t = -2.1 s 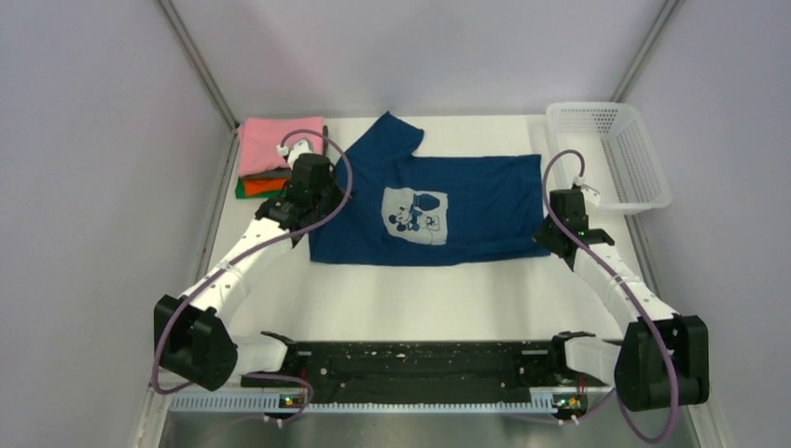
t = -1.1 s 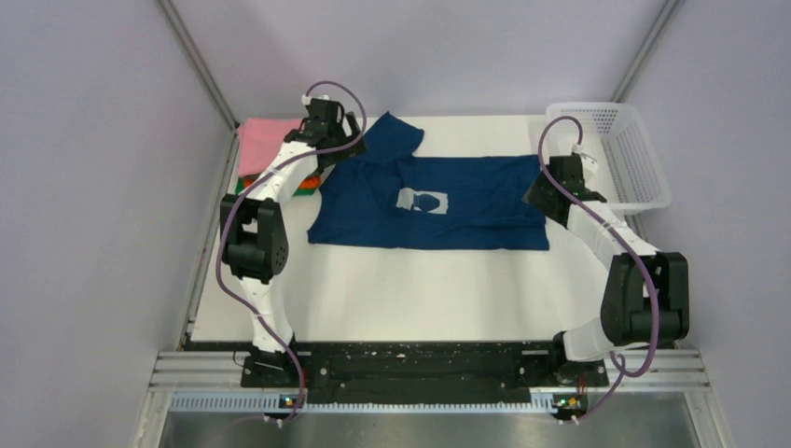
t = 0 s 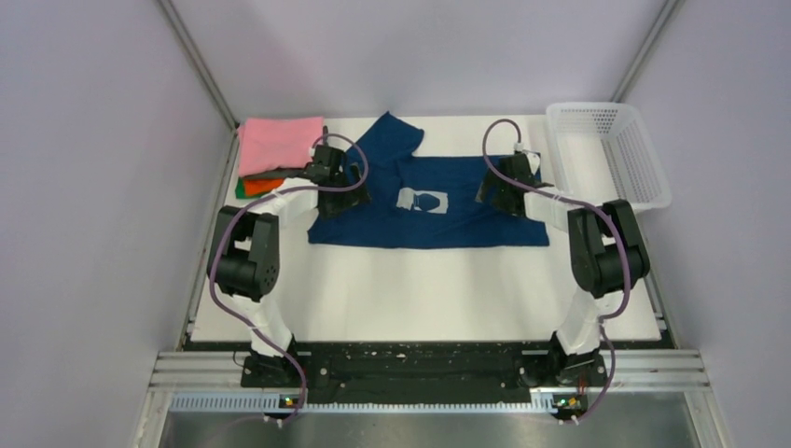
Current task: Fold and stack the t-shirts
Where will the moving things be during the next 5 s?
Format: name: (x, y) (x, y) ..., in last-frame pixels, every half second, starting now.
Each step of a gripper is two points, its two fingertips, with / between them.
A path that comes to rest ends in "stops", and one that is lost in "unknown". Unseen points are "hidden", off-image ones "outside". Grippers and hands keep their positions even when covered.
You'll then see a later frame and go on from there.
navy blue printed t-shirt: (423, 198) (422, 214) (419, 245) (412, 262) (415, 267) (418, 274) stops
robot's left gripper: (340, 214)/(369, 201) (338, 233)/(365, 219) (331, 301)/(360, 283) (315, 307)/(344, 287) (320, 255)/(352, 238) (326, 200)/(358, 187) (348, 166)/(374, 162) (359, 174)/(370, 174) (368, 184)/(368, 184) (374, 180)/(374, 180) (377, 191)/(377, 191)
robot's right gripper: (481, 198)/(512, 209) (484, 213)/(515, 225) (492, 276)/(525, 290) (489, 269)/(520, 283) (483, 267)/(515, 279) (493, 287)/(524, 304) (499, 240)/(531, 253) (500, 241)/(534, 251) (503, 231)/(538, 242) (511, 212)/(538, 219) (526, 213)/(543, 218)

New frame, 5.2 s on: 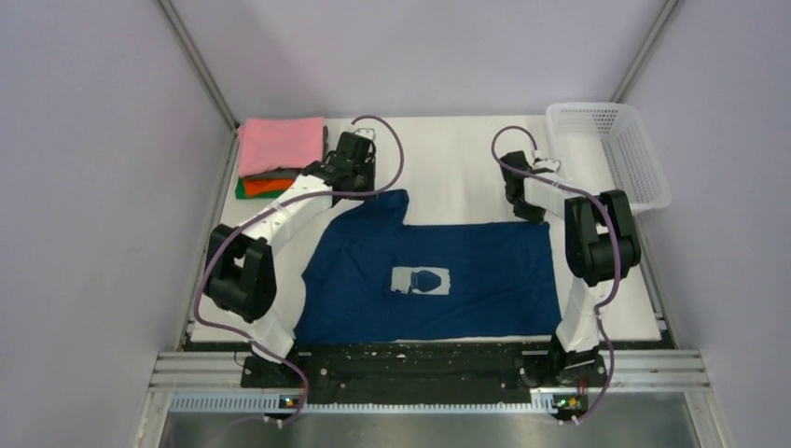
navy blue printed t-shirt: (419, 275) (421, 278) (426, 281) (428, 282) (428, 282) (428, 282) (428, 282) (428, 282) (428, 283) (429, 291) (429, 294)
robot's left gripper: (371, 193)/(371, 193) (370, 203)/(370, 203) (365, 227)/(365, 227) (362, 229)/(362, 229) (362, 227)/(362, 227) (361, 227)/(361, 227) (362, 228)/(362, 228) (360, 227)/(360, 227) (357, 228)/(357, 228) (345, 257)/(345, 257) (339, 282)/(339, 282)
robot's right gripper: (534, 218)/(541, 220) (538, 222)/(538, 223) (539, 226)/(542, 227) (523, 213)/(537, 217) (533, 221)/(539, 222) (534, 221)/(543, 225) (530, 222)/(542, 230) (536, 227)/(537, 228) (532, 231)/(533, 231) (544, 237)/(545, 237) (546, 243)/(547, 243)

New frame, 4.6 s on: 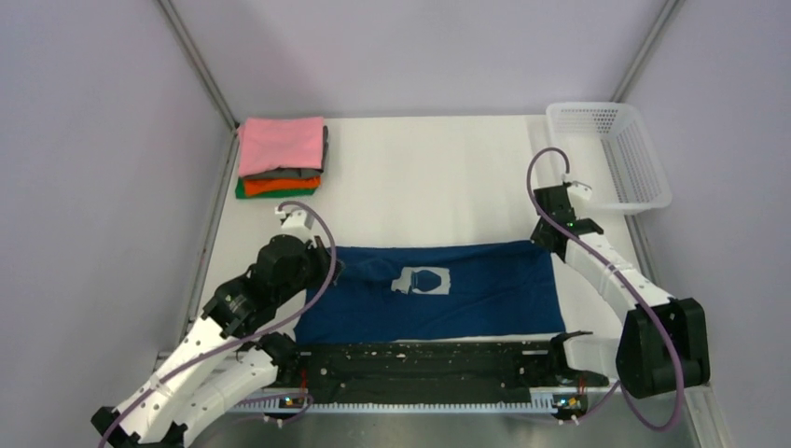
navy blue printed t-shirt: (429, 292) (429, 294) (429, 295) (429, 295) (429, 295) (429, 294) (433, 269) (429, 238) (431, 228) stops
robot's left gripper: (343, 265)/(343, 265) (340, 295)/(342, 294) (334, 305)/(363, 294) (380, 300)/(411, 297) (410, 306)/(443, 317) (356, 279)/(388, 270) (360, 223)/(387, 207) (433, 148)/(450, 131) (440, 141)/(453, 123) (414, 141)/(442, 129) (375, 317)/(402, 312)
robot's right gripper: (545, 238)/(546, 239) (545, 251)/(550, 253) (531, 249)/(567, 264) (510, 249)/(546, 259) (507, 250)/(542, 259) (488, 256)/(519, 263) (473, 268)/(504, 274) (432, 308)/(459, 303) (445, 273)/(471, 270) (476, 286)/(508, 293) (485, 298)/(508, 303)

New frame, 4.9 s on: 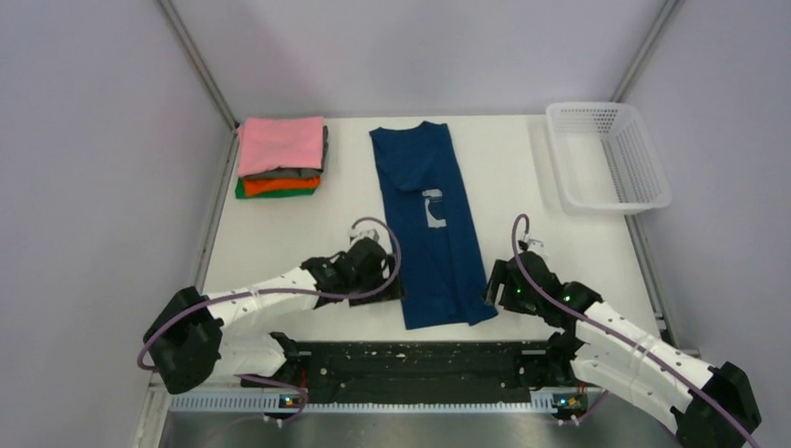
navy blue printed t-shirt: (431, 228) (431, 228) (430, 229) (430, 232) (429, 222) (428, 207) (427, 201) stops
robot's left gripper: (376, 298)/(405, 292) (394, 324)/(411, 320) (405, 327)/(413, 325) (401, 334)/(401, 334) (409, 296)/(409, 296) (400, 243)/(400, 243) (396, 220)/(396, 220) (391, 215)/(392, 214) (373, 182)/(399, 169) (368, 256)/(395, 243) (382, 261)/(396, 253)
robot's right gripper: (484, 294)/(509, 300) (485, 306)/(492, 308) (481, 318)/(483, 318) (479, 329)/(479, 330) (467, 293)/(467, 293) (470, 233)/(470, 233) (463, 211)/(464, 211) (460, 202)/(461, 202) (455, 168)/(482, 179) (468, 224)/(495, 234) (468, 241)/(494, 253)

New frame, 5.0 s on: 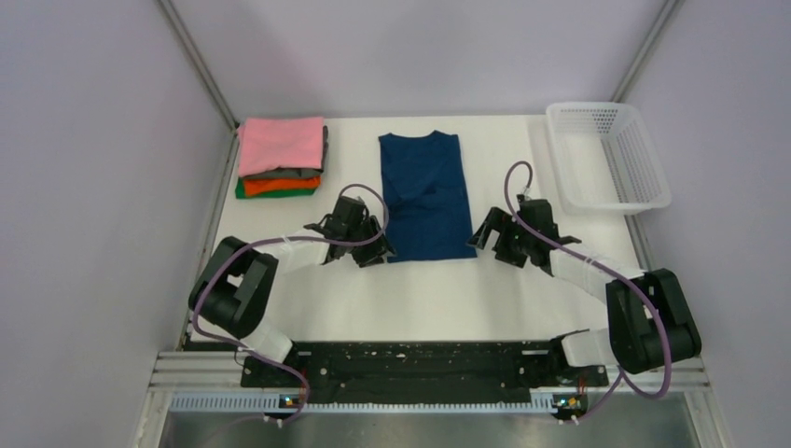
navy blue printed t-shirt: (426, 198) (426, 198) (426, 200) (427, 238) (430, 244) (430, 237) (430, 227) (429, 225) (429, 224) (429, 224) (434, 220)
robot's left gripper: (384, 261)/(396, 254) (397, 259)/(397, 259) (397, 260)/(397, 260) (390, 304)/(390, 304) (393, 284)/(393, 284) (381, 225)/(381, 225) (380, 199)/(380, 199) (383, 195)/(383, 195) (369, 194)/(396, 181) (374, 228)/(401, 218) (401, 214)/(403, 213)
robot's right gripper: (468, 242)/(494, 255) (469, 247)/(490, 257) (474, 254)/(474, 254) (480, 297)/(481, 297) (480, 265)/(481, 264) (480, 215)/(480, 216) (475, 190)/(476, 190) (470, 192)/(470, 192) (451, 170)/(477, 181) (481, 190)/(509, 201) (512, 194)/(542, 206)

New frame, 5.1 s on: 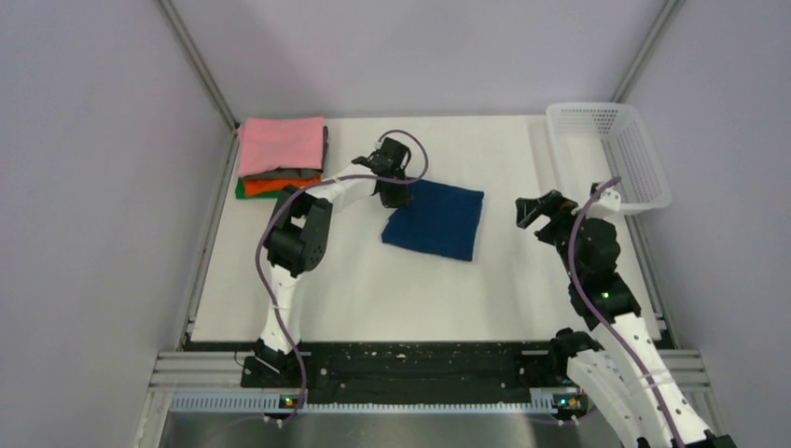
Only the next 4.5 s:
navy blue printed t-shirt: (435, 219) (389, 190) (344, 155) (321, 125) (305, 120) (295, 134) (289, 138) (284, 142) stops
robot's left gripper: (406, 207)/(406, 207) (361, 172)/(361, 172) (327, 134)/(327, 134) (315, 97)/(315, 97) (297, 86)/(297, 86) (280, 102)/(280, 102) (255, 119)/(255, 119) (228, 123)/(260, 125) (253, 124)/(285, 117) (333, 172)/(367, 167)
robot's right gripper: (520, 198)/(551, 210) (539, 197)/(571, 213) (539, 198)/(571, 215) (534, 200)/(566, 216) (533, 199)/(565, 215) (532, 201)/(565, 217) (531, 204)/(565, 221) (535, 206)/(569, 222) (534, 205)/(569, 221) (529, 212)/(563, 227)

